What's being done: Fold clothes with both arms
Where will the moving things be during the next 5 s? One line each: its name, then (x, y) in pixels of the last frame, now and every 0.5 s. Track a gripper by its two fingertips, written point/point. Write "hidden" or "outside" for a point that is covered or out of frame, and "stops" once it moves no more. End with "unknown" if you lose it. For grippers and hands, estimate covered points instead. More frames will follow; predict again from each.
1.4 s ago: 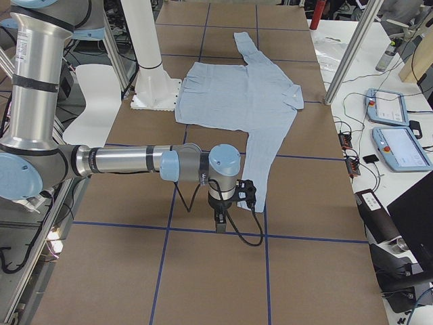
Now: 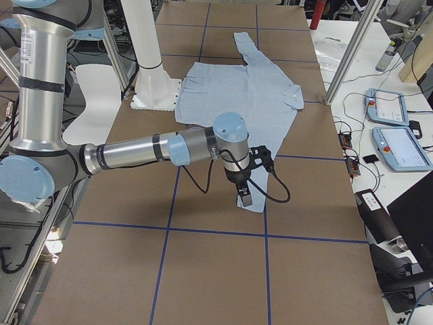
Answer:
robot's right gripper: (237, 185)/(244, 206) (246, 183)/(256, 203) (258, 189)/(266, 209) (261, 188)/(267, 208) (261, 193)/(266, 210) (259, 198)/(263, 213) (258, 203)/(261, 213) (260, 208)/(260, 210) (264, 201)/(264, 201) (273, 172)/(273, 172) (273, 127)/(273, 127)

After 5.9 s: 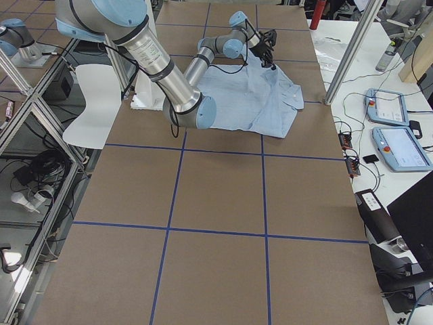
robot's left gripper: outside outside outside outside outside (258, 6)/(253, 13) (249, 15)/(245, 21) (241, 19)/(238, 24) (238, 29)/(235, 33) (236, 32)/(234, 36) (235, 34)/(233, 38)
robot's right gripper: (274, 71)/(274, 71) (268, 65)/(268, 65) (265, 61)/(265, 62) (265, 50)/(264, 59) (272, 52)/(272, 62) (278, 72)/(281, 84) (279, 105)/(286, 120) (269, 130)/(275, 147) (266, 132)/(272, 149) stops

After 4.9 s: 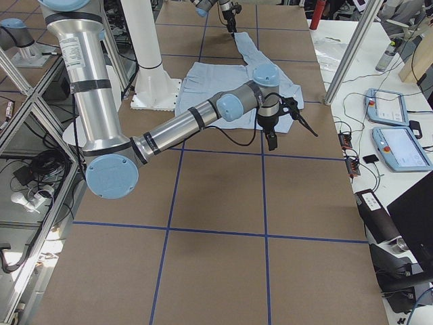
robot's left gripper: (235, 34)/(233, 38) (235, 35)/(233, 38) (234, 37)/(234, 37) (238, 37)/(238, 37) (249, 40)/(249, 40) (263, 51)/(263, 51) (269, 65)/(269, 65) (264, 77)/(264, 77) (251, 92)/(251, 92) (248, 93)/(245, 95) (252, 87)/(247, 91)
robot's right gripper: (266, 133)/(271, 149) (266, 132)/(272, 149) (266, 132)/(271, 148) (266, 131)/(271, 148) (266, 131)/(271, 148) (266, 131)/(271, 148) (266, 131)/(272, 148) (266, 131)/(272, 148) (266, 131)/(272, 148) (266, 131)/(272, 148) (268, 122)/(273, 138)

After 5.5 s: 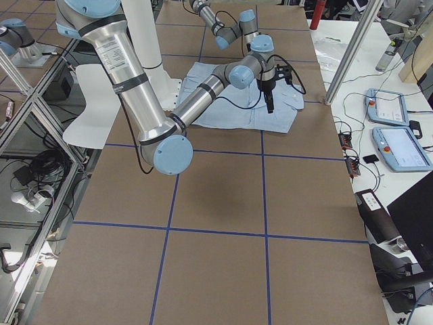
robot's left gripper: (262, 72)/(257, 77) (271, 48)/(263, 52) (272, 37)/(263, 41) (272, 36)/(263, 41) (272, 36)/(263, 41) (272, 36)/(263, 40) (270, 35)/(262, 39) (248, 41)/(244, 43) (226, 47)/(223, 49) (209, 55)/(208, 58) (202, 59)/(201, 64)
robot's right gripper: (267, 99)/(270, 113) (271, 86)/(273, 98) (266, 86)/(269, 94) (263, 94)/(266, 100) (261, 101)/(265, 106) (263, 104)/(268, 108) (268, 103)/(274, 109) (247, 96)/(250, 107) (227, 93)/(226, 106) (212, 95)/(209, 108) (210, 95)/(207, 108)

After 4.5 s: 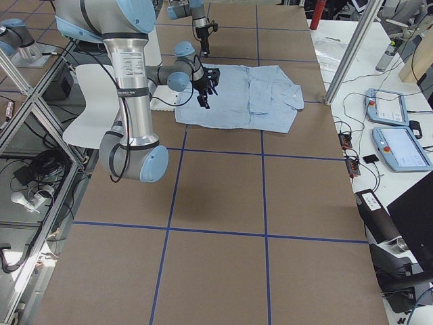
robot's left gripper: (209, 55)/(207, 59) (201, 60)/(201, 64) (199, 63)/(198, 66) (197, 64)/(197, 66) stops
robot's right gripper: (211, 95)/(209, 108) (210, 95)/(207, 108) (208, 95)/(206, 108) (207, 96)/(205, 109) (207, 96)/(204, 109) (204, 97)/(201, 110) (195, 103)/(191, 116) (185, 115)/(184, 120) (184, 119)/(182, 124) (182, 121)/(181, 125) (182, 121)/(182, 121)

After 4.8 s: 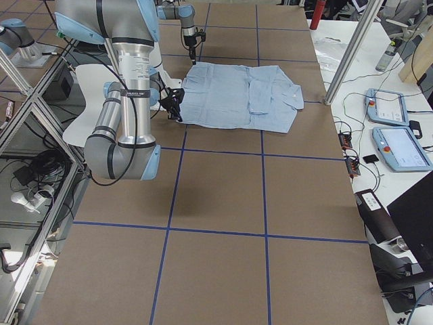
light blue shirt: (239, 97) (238, 94) (236, 91) (233, 93) (231, 94) (235, 95) (240, 96) (244, 96) stops
robot's left gripper: (195, 66)/(195, 66) (194, 64)/(194, 64) (187, 48)/(187, 48) (178, 33)/(178, 33) (197, 41)/(197, 41) (221, 44)/(221, 44) (241, 48)/(241, 48) (256, 54)/(256, 54) (261, 62)/(261, 62) stops
robot's right gripper: (182, 121)/(181, 123) (182, 119)/(182, 119) (176, 105)/(176, 105) (169, 97)/(169, 97) (187, 94)/(187, 94) (212, 82)/(212, 82) (239, 89)/(239, 89) (257, 107)/(257, 107) (263, 123)/(263, 123) stops

